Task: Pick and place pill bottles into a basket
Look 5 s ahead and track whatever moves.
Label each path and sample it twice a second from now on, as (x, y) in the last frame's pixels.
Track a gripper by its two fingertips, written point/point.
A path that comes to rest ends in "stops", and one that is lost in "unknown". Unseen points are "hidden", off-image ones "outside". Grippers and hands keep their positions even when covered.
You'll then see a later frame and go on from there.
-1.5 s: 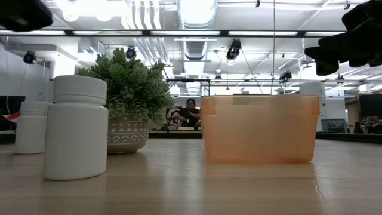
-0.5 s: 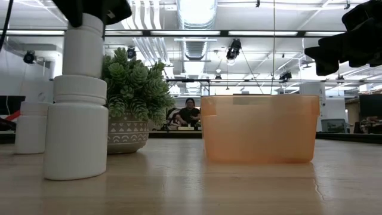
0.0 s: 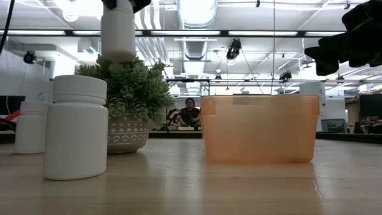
white pill bottle: (118, 30) (154, 43) (189, 55) (207, 70) (214, 87) (221, 104) hidden hidden hidden hidden hidden
robot's left gripper: (132, 22)/(120, 11) (155, 26)/(147, 17) (198, 37)/(193, 31) (218, 58)/(214, 55) (225, 70)/(223, 68) (226, 87)/(224, 87) (225, 113)/(223, 114) (223, 112)/(220, 115) (223, 103)/(221, 106) (224, 103)/(221, 106) (226, 80)/(223, 80)

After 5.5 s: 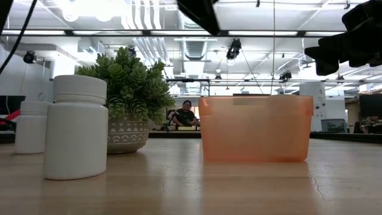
white pill bottle: (34, 128) (34, 128) (34, 128) (34, 128) (34, 128) (34, 128) (34, 128) (34, 128) (34, 128) (35, 124) (36, 118)
robot's left gripper: (216, 33)/(205, 21) (156, 23)/(126, 1) (119, 9)/outside (63, 70)/(37, 59) (57, 88)/(31, 83) (54, 104)/(30, 102) (57, 105)/(34, 102) (57, 105)/(35, 103) (56, 112)/(33, 112) (55, 113)/(35, 113) (52, 109)/(39, 108)

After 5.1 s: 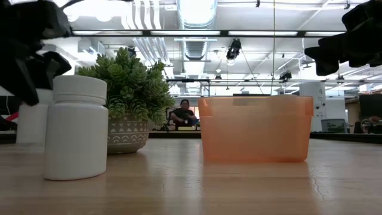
white pill bottle: (36, 116) (42, 85) (51, 46) (93, 30) (139, 16) (195, 21) (217, 54) hidden hidden hidden hidden
robot's left gripper: (55, 102)/(41, 100) (59, 74)/(46, 69) (66, 37)/(54, 29) (89, 7)/outside outside (202, 3)/outside (227, 47)/(227, 44) (229, 98)/(228, 100) (226, 107)/(226, 109) (224, 110)/(223, 114) (231, 93)/(232, 95)

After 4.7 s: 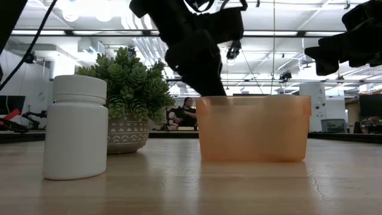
white pill bottle: (76, 128) (76, 128) (76, 128) (76, 128) (76, 128) (76, 128) (77, 128) (79, 128) (80, 128) (107, 71) (166, 31)
robot's left gripper: (229, 105)/(229, 108) (232, 81)/(232, 81) (228, 37)/(225, 27) (203, 30)/(186, 14) (184, 51)/(164, 38) (175, 61)/(138, 41) (138, 89)/(80, 77) (119, 112)/(64, 109) (113, 111)/(76, 110) (117, 81)/(89, 73) (180, 2)/outside

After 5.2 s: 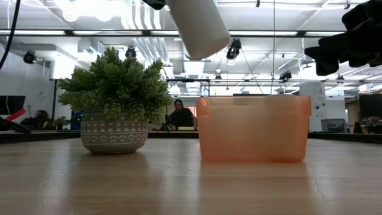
white pill bottle: (198, 19) (214, 27) (216, 40) (217, 52) (221, 65) (220, 96) (220, 115) hidden hidden hidden hidden
robot's left gripper: (198, 1)/outside (212, 12)/(211, 1) (211, 30)/(211, 21) (211, 39)/(211, 30) (222, 50)/(223, 44) (225, 81)/(226, 78) (224, 104)/(226, 104) (226, 109)/(228, 109) (230, 95)/(234, 91) (234, 80)/(238, 72) (248, 81)/(250, 75)

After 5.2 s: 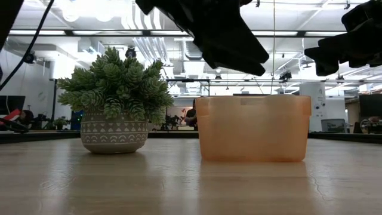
robot's left gripper: (261, 68)/(263, 58) (249, 62)/(250, 51) (207, 46)/(204, 35) (180, 27)/(174, 15) (160, 30)/(155, 20) (124, 6)/outside (113, 7)/outside outside (90, 7)/outside (95, 36)/(82, 27) (96, 55)/(84, 49)

